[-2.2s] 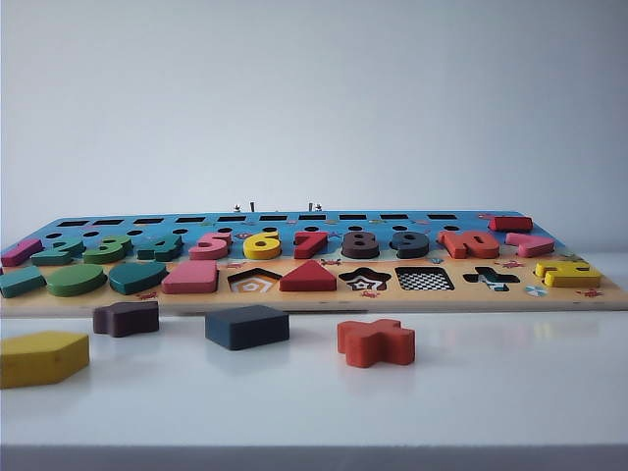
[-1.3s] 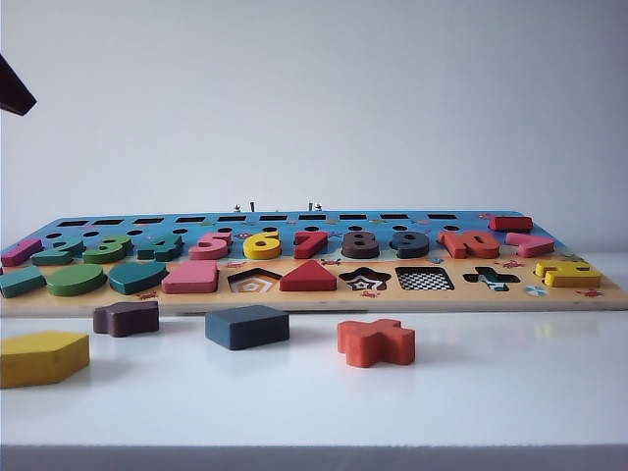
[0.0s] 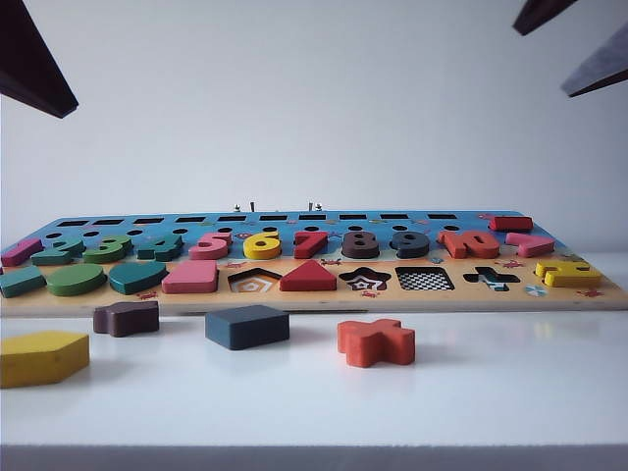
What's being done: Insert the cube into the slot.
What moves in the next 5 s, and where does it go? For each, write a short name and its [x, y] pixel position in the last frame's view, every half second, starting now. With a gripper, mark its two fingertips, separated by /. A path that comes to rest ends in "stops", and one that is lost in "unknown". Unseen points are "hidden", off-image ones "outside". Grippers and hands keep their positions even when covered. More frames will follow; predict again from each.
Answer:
dark blue square block: [247, 327] [247, 327] [247, 327] [247, 327] [247, 327] [247, 327] [251, 325] [259, 303] [304, 231] [405, 186] [430, 206]
robot's left gripper: [91, 127]/[91, 127] [97, 128]/[97, 128] [113, 117]/[113, 117] [120, 108]/[120, 108] stops
robot's right gripper: [514, 38]/[564, 98] [375, 118]/[454, 150] [346, 170]/[437, 187] [245, 220]/[357, 230] [184, 277]/[317, 288] [163, 339]/[299, 334] [181, 350]/[292, 340] [218, 351]/[273, 344] [252, 217]/[293, 215] [407, 213]/[404, 191] [435, 234]/[425, 210]

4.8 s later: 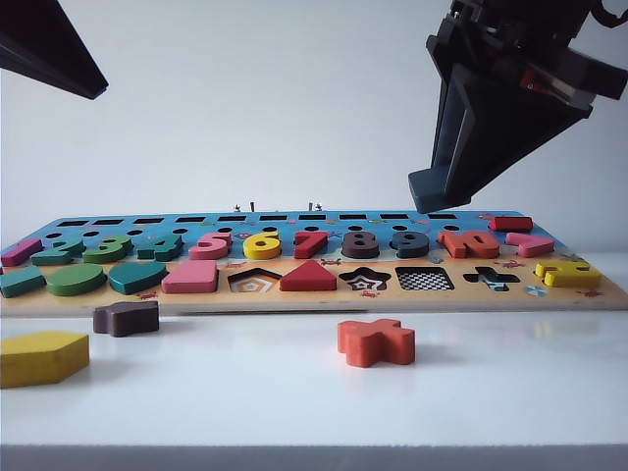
dark blue square block: [439, 188] [422, 228] [421, 242] [419, 252] [423, 254] [424, 263] [425, 264] [424, 264] [423, 266] [426, 270] [426, 272]
robot's right gripper: [440, 217]/[430, 193] [421, 254]/[413, 231] [421, 269]/[413, 246] [419, 278]/[411, 255] [423, 281]/[415, 258] [423, 289]/[415, 265] [426, 290]/[418, 266] [422, 291]/[415, 267] [422, 291]/[415, 268] [426, 293]/[418, 265] [426, 296]/[417, 260]

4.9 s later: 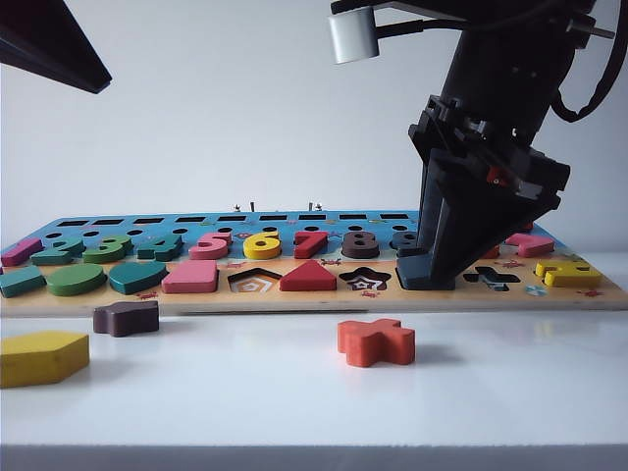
robot's left gripper: [126, 100]/[126, 100] [128, 96]/[128, 96] [128, 96]/[128, 96] [128, 96]/[128, 96] [129, 96]/[129, 96] [129, 96]/[129, 96] [129, 96]/[129, 96] [129, 96]/[129, 96] [134, 95]/[134, 95] [148, 74]/[148, 74] [118, 46]/[118, 46]
robot's right gripper: [427, 298]/[417, 261] [415, 228]/[417, 201] [430, 207]/[430, 206] [452, 260]/[453, 259] [455, 276]/[456, 276] [451, 288]/[451, 288] [454, 274]/[454, 273] [432, 134]/[433, 134] [482, 65]/[498, 64] [601, 46]/[620, 45] outside

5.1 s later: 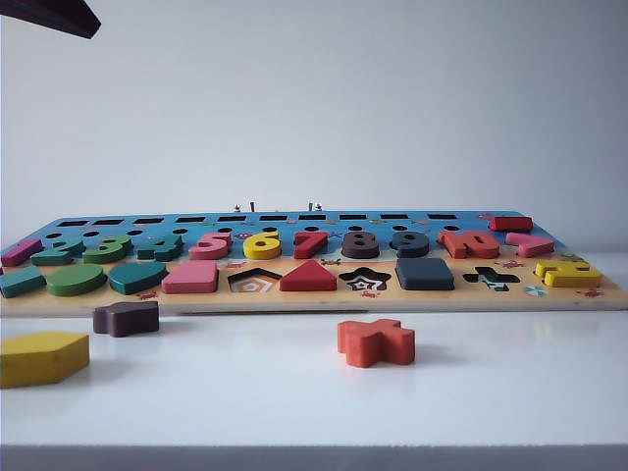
robot's left gripper: [112, 40]/[112, 40] [37, 57]/[37, 57] outside outside outside stops

